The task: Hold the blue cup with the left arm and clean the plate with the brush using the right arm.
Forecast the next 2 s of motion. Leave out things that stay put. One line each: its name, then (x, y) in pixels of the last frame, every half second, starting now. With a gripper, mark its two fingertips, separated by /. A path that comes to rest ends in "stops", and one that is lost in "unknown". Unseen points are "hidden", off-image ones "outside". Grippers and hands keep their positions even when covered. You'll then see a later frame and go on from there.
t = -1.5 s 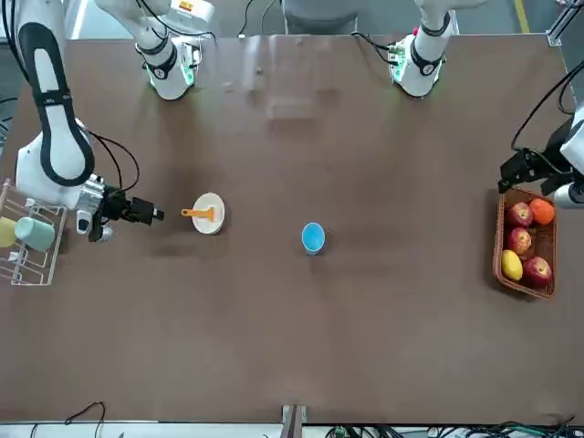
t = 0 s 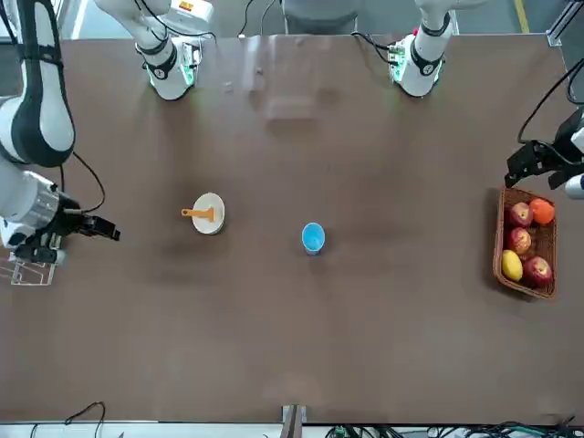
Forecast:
left gripper: (120, 234)/(118, 239) (106, 233)/(103, 239) (91, 219)/(88, 226) (75, 205)/(73, 212) (60, 192)/(57, 199)

